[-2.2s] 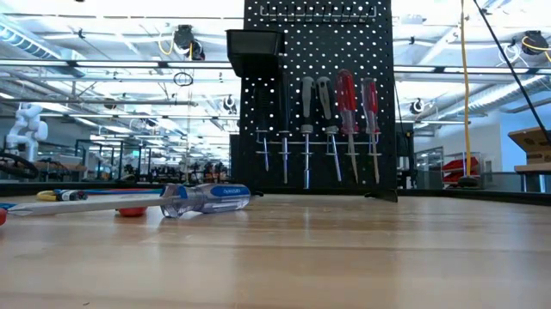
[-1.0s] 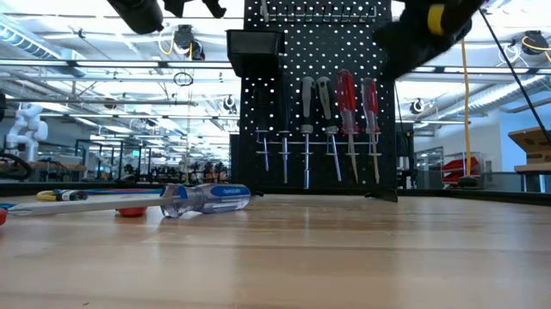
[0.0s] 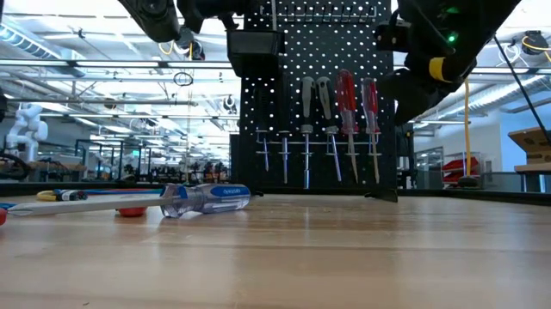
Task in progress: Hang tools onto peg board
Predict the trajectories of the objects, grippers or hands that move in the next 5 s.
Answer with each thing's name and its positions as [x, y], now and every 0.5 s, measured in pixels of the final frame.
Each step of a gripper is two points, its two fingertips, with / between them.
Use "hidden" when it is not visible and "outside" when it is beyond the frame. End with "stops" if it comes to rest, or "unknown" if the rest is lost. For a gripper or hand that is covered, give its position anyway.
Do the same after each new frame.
robot's left gripper: outside outside [273, 3]/[276, 1] [274, 6]/[277, 3] [270, 14]/[281, 7] [261, 21]/[273, 16] outside [197, 37]/[199, 26] [152, 102]/[143, 81] [111, 178]/[101, 157] [107, 217]/[102, 205]
robot's right gripper: [397, 124]/[397, 124] [397, 124]/[397, 124] [397, 124]/[397, 124] [395, 124]/[395, 124] [396, 126]/[396, 126] [395, 126]/[395, 126] [395, 126]/[395, 126] [363, 118]/[363, 118] [320, 102]/[320, 102] [321, 107]/[321, 107] [326, 102]/[326, 102]

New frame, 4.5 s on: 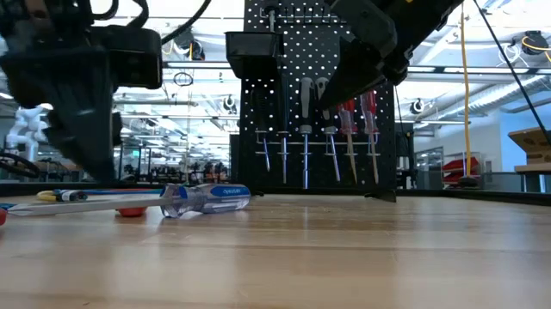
blue and clear screwdriver: [151, 202] [152, 202] [165, 189] [195, 156] [220, 119] [220, 60] [220, 1] [239, 9] [264, 23] [268, 21] [246, 14]
robot's left gripper: [111, 178]/[101, 157] [107, 217]/[102, 205] [133, 209]/[131, 207] [139, 204]/[138, 203] [177, 111]/[177, 110] outside outside outside [273, 16]/[274, 14] [272, 19]/[273, 17] outside
robot's right gripper: [321, 107]/[321, 107] [326, 102]/[326, 102] [339, 94]/[339, 94] [344, 91]/[344, 91] [358, 69]/[358, 69] [341, 33]/[341, 33] [316, 29]/[316, 29] [307, 12]/[307, 12] [298, 1]/[298, 1] [288, 8]/[288, 8] [345, 29]/[345, 29]

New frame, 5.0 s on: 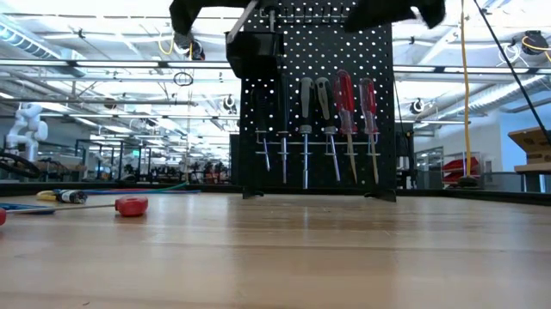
blue and clear screwdriver: [246, 14] [259, 8] [272, 5] [283, 8] [289, 10] [291, 11] [290, 13] [290, 14] stops
robot's left gripper: outside outside outside outside outside [288, 8]/[289, 7] [290, 11]/[291, 10] [289, 19]/[290, 19] [288, 30]/[290, 29] [286, 33]/[295, 27] [277, 20]/[287, 13]
robot's right gripper: [345, 29]/[345, 29] [376, 38]/[376, 38] [382, 50]/[382, 50] [397, 72]/[397, 72] [374, 76]/[374, 76] [367, 79]/[367, 79] [364, 78]/[364, 78] [364, 79]/[364, 79] [363, 79]/[363, 79] [362, 80]/[362, 80] [363, 83]/[363, 83]

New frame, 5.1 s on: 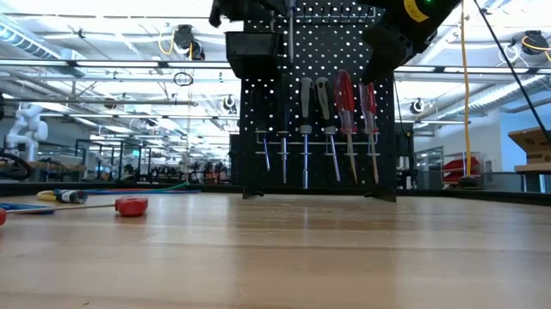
red T-handle hex key: [95, 207] [95, 207] [95, 207] [95, 207] [95, 207] [95, 207] [95, 207] [66, 213] [24, 223] stops
blue T-handle hex key: [17, 208] [17, 208] [17, 208] [17, 208] [17, 208] [17, 208] [17, 208] [20, 207] [50, 205] [90, 204] [90, 204]
robot's left gripper: [272, 16]/[282, 9] [212, 16]/[212, 6] [132, 109]/[121, 100] [83, 192]/[57, 190] [19, 183]/outside outside outside outside [60, 198]/[60, 198] [138, 142]/[138, 142] [120, 177]/[122, 177]
robot's right gripper: [363, 83]/[363, 83] [356, 80]/[356, 80] [329, 106]/[329, 106] [311, 94]/[311, 94] [311, 95]/[311, 95] [318, 103]/[318, 103] stops

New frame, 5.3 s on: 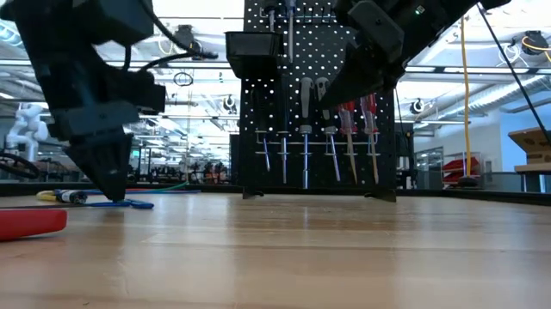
blue T-handle hex key: [90, 204] [92, 205] [96, 205] [145, 207] [145, 207] [149, 206] [151, 206] [152, 206] [170, 208] stops
robot's left gripper: [117, 195]/[120, 197] [120, 211]/[121, 215] [140, 207]/[140, 207] [217, 93]/[217, 93] [193, 134]/[193, 133] [182, 200]/[180, 203] [176, 216]/[172, 220] [179, 219]/[178, 219] [224, 141]/[224, 141] [226, 160]/[226, 158] [215, 187]/[215, 186]
robot's right gripper: [321, 106]/[321, 106] [321, 106]/[321, 106] [321, 106]/[321, 106] [318, 108]/[318, 108] [322, 131]/[322, 131] stops

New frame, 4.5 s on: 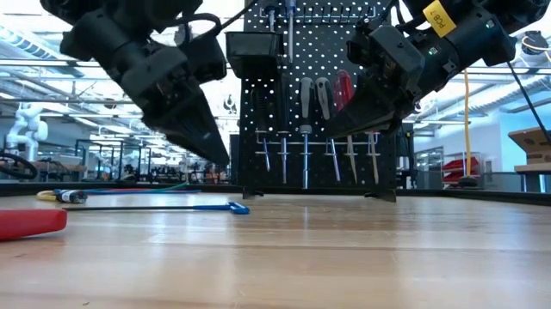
blue T-handle hex key: [170, 208] [170, 208] [170, 208] [172, 208] [173, 209] [170, 209] [170, 209] [170, 209] [172, 209] [193, 197] [211, 197]
robot's left gripper: [226, 160]/[226, 158] [215, 187]/[215, 186] [212, 207]/[211, 208] [212, 234]/[212, 234] [231, 180]/[231, 180] [229, 170]/[229, 170] [189, 210]/[186, 212] [176, 220]/[173, 222] [170, 224]/[170, 224] [208, 192]/[208, 192] [218, 184]/[218, 184]

